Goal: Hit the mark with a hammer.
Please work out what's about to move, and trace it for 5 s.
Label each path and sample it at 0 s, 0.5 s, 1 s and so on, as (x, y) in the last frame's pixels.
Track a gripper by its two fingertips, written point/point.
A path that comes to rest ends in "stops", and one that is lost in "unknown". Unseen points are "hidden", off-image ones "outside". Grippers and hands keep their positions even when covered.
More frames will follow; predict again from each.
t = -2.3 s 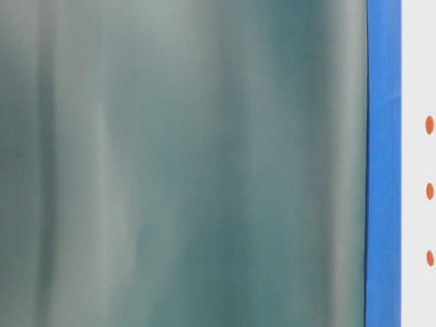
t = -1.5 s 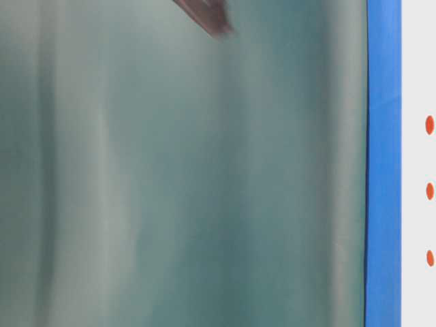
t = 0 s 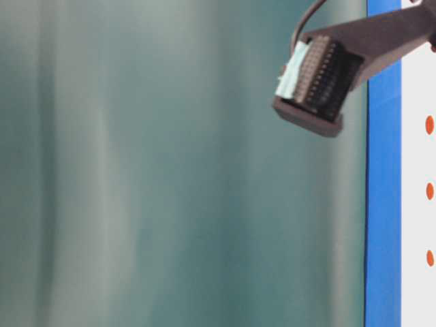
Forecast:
wooden mallet: hidden hidden hidden (337, 249) (290, 220) (243, 220) (228, 225) (219, 226) stops
robot's left gripper: outside outside outside outside outside outside outside outside outside outside (181, 282)/(127, 297)
robot's right gripper: outside outside outside (352, 159)/(350, 161) (287, 169)/(284, 167) (258, 183)/(251, 183) (235, 191)/(223, 192) (225, 193)/(213, 194) stops

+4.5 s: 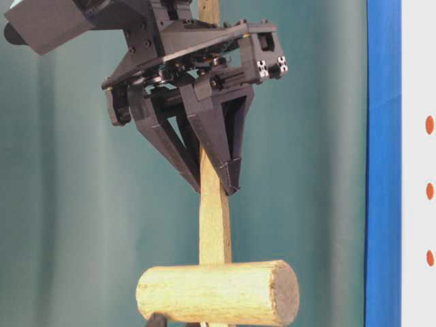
wooden mallet: (216, 227) (216, 227) (218, 226) (230, 226) (259, 228) (273, 229) (271, 230) (270, 232) (264, 209) (257, 187) (253, 174)
robot's left gripper: outside (181, 282)/(127, 296) (172, 280)/(141, 286) (175, 280)/(145, 286) (200, 284)/(190, 291) (198, 285)/(194, 294) (192, 288)/(187, 300) (192, 288)/(188, 300) (191, 288)/(186, 300) outside outside
robot's right gripper: (223, 194)/(211, 195) (224, 194)/(212, 194) (225, 193)/(214, 193) (247, 190)/(211, 191) (242, 176)/(212, 173) (272, 173)/(251, 170) (319, 185)/(292, 177) (303, 186)/(300, 186) (304, 186)/(301, 186) (294, 147)/(291, 147) (285, 116)/(283, 116)

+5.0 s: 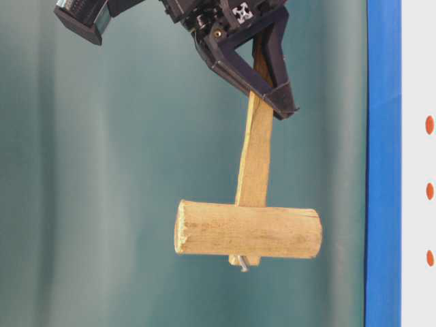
wooden mallet: (253, 174) (253, 192) (362, 218) (301, 188) (261, 153) (347, 142) (317, 136) (243, 91) (371, 67) (334, 87) (296, 107)
robot's right gripper: (285, 116)/(283, 116) (284, 137)/(282, 136) (385, 154)/(381, 153) (379, 153)/(376, 152) (292, 90)/(291, 89) (380, 78)/(377, 78) (375, 76)/(373, 75) (281, 26)/(281, 27) outside (371, 5)/(369, 6) (324, 12)/(323, 13)

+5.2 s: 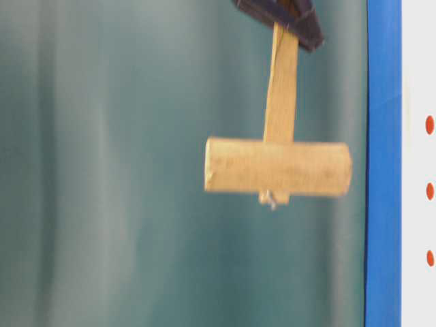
wooden mallet: (280, 116) (283, 197) (283, 217) (283, 218) (283, 218) (286, 219) (294, 225) (302, 230) (311, 235) (305, 233) (299, 232)
robot's left gripper: outside outside outside (209, 310)/outside (220, 269)/(217, 282) (222, 271)/(221, 279) (224, 271)/(221, 279) (255, 281)/(232, 280) (274, 290)/(233, 278) (260, 286)/(217, 276) (258, 284)/(216, 274)
robot's right gripper: (315, 44)/(314, 44) (316, 152)/(315, 151) (314, 167)/(313, 165) (313, 167)/(312, 166) (313, 167)/(313, 166) (316, 166)/(315, 165) (327, 164)/(320, 160) (296, 176)/(271, 172) (336, 179)/(293, 178) (338, 178)/(326, 178) (344, 174)/(337, 175)

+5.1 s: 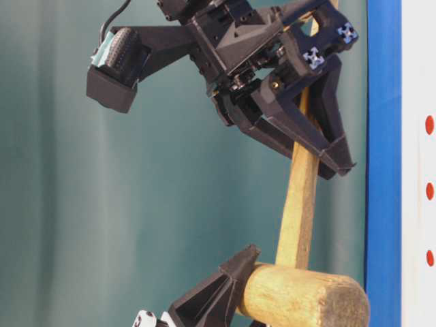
wooden mallet: (298, 232) (307, 217) (316, 182) (320, 167) (369, 193) (424, 253) (431, 286) hidden hidden hidden hidden
robot's left gripper: (259, 284)/(216, 274) (268, 285)/(193, 270) outside/(181, 323) outside outside outside outside outside outside outside outside
robot's right gripper: (343, 175)/(336, 175) (346, 170)/(340, 171) (343, 114)/(337, 116) (341, 97)/(336, 99) (410, 59)/(406, 64) outside outside outside outside outside (360, 101)/(340, 121)

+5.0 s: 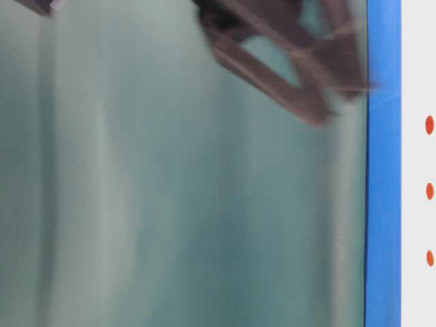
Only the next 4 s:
robot's right gripper: (365, 103)/(343, 122) (219, 27)/(223, 48) outside outside outside outside stops

